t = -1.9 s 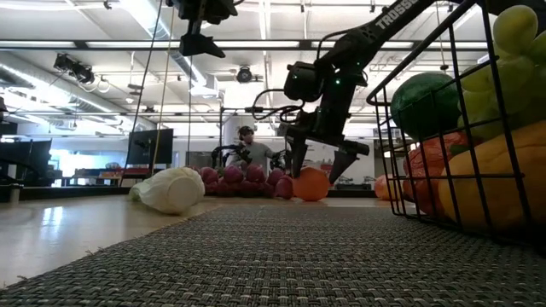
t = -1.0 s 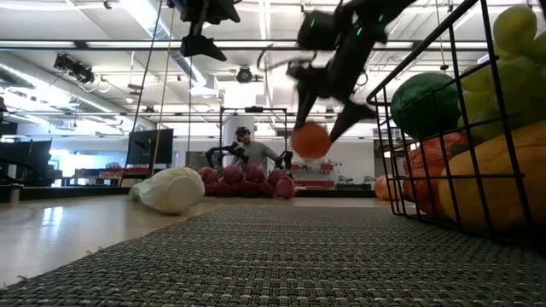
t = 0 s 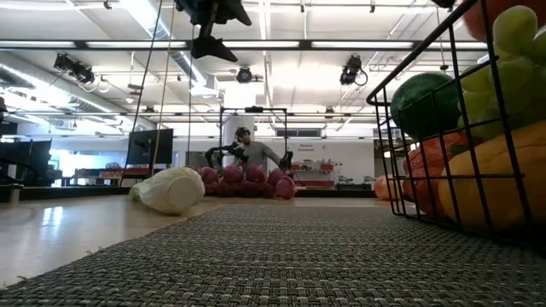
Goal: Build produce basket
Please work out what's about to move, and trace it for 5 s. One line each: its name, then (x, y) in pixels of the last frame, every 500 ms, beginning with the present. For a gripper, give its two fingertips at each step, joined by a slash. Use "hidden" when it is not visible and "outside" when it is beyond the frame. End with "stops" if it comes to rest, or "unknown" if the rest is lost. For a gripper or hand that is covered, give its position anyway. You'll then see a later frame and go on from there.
orange carrot: (393, 188) (393, 188) (393, 188) (393, 188) (393, 188) (393, 188) (393, 188) (393, 188) (387, 142) (430, 49) (515, 21)
robot's left gripper: (238, 61)/(251, 26) (237, 62)/(250, 26) (235, 62)/(251, 25) (237, 56)/(255, 14) (240, 48)/(261, 4) (241, 48)/(260, 2) (229, 54)/(249, 10) (227, 54)/(249, 11) (228, 59)/(251, 19) (231, 53)/(259, 12) (186, 63)/(229, 40)
robot's right gripper: outside outside (384, 58)/(432, 79) (385, 115)/(423, 120) (384, 153)/(421, 162) (382, 172)/(417, 179) (382, 199)/(418, 203) (383, 202)/(412, 204) (357, 150)/(376, 162) (430, 38)/(441, 70) outside

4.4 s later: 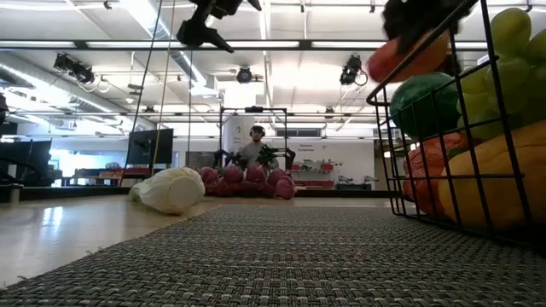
orange carrot: (409, 56) (515, 21) hidden hidden hidden hidden hidden hidden hidden hidden hidden
pale green celery: (169, 190) (169, 190) (169, 190) (169, 190) (170, 191) (171, 191) (172, 190) (174, 188) (218, 138) (291, 55) (315, 12)
bunch of red onions: (247, 182) (247, 182) (247, 182) (247, 182) (247, 182) (247, 182) (248, 182) (251, 182) (260, 183) (273, 183) (278, 183)
robot's left gripper: (234, 53)/(261, 12) (187, 65)/(229, 41) (165, 90)/(216, 77) (156, 119)/(217, 115) (148, 147)/(210, 154) (136, 155)/(190, 164) (149, 202)/(209, 196) (147, 210)/(199, 208) (207, 169)/(237, 160) (295, 72)/(318, 55) (342, 11)/outside
robot's right gripper: (398, 57)/(410, 84) outside outside outside outside outside outside outside outside outside outside

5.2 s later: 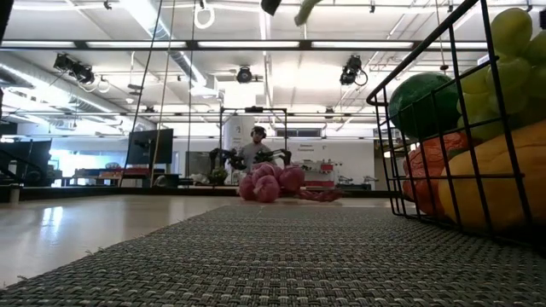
pale green celery: (311, 5) (333, 10) (336, 10) (357, 14) (391, 19) (424, 24) (437, 30) (445, 35) (452, 41) stops
robot's left gripper: outside (371, 0)/outside outside outside outside outside outside outside (275, 55)/(288, 38) (261, 102)/(276, 93) (256, 133)/(278, 121)
robot's right gripper: outside outside outside outside/(393, 7) outside outside outside outside outside outside outside

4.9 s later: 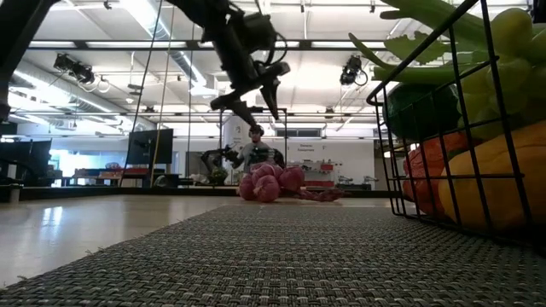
bunch of red onions: (278, 183) (278, 183) (275, 183) (273, 184) (274, 178) (285, 137) (297, 89) hidden hidden hidden hidden
robot's left gripper: (259, 129)/(279, 119) (247, 165)/(274, 151) (243, 191)/(271, 181) (246, 197)/(273, 187) (248, 196)/(266, 190) (264, 152)/(279, 142) (306, 65)/(320, 43) outside outside outside outside

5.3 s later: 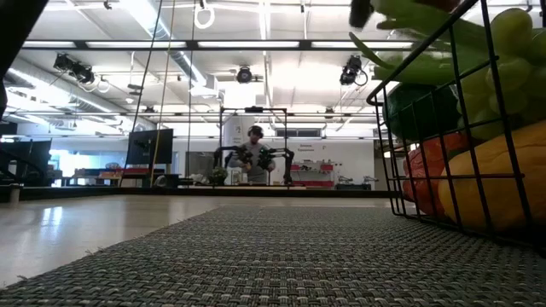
bunch of red onions: (444, 3) (467, 11) (473, 14) stops
robot's left gripper: outside (443, 31)/outside (421, 11)/outside (350, 3)/outside (303, 14)/outside (288, 12)/(288, 11) (230, 33)/(230, 33) (202, 45)/(202, 45) (179, 61)/(179, 61) (168, 77)/(168, 77) (164, 84)/(164, 84)
robot's right gripper: outside outside outside outside outside outside outside (410, 29)/(411, 30) (412, 51)/(412, 51) (411, 59)/(411, 59) (409, 69)/(409, 70)

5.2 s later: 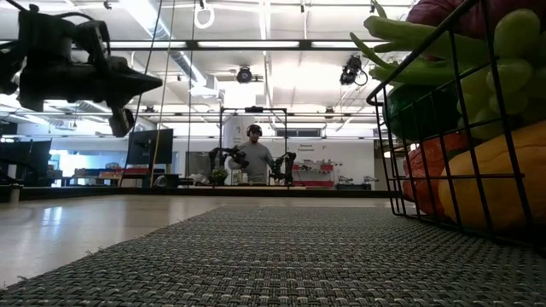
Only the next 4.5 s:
robot's left gripper: (163, 85)/(163, 84) (157, 107)/(156, 105) (159, 115)/(159, 114) (160, 106)/(160, 105) (165, 109)/(164, 108) (165, 109)/(164, 109) (144, 90)/(143, 89) (142, 77)/(141, 76) stops
robot's right gripper: (414, 59)/(414, 60) (422, 78)/(422, 78) (422, 63)/(422, 63) (422, 70)/(422, 71) stops

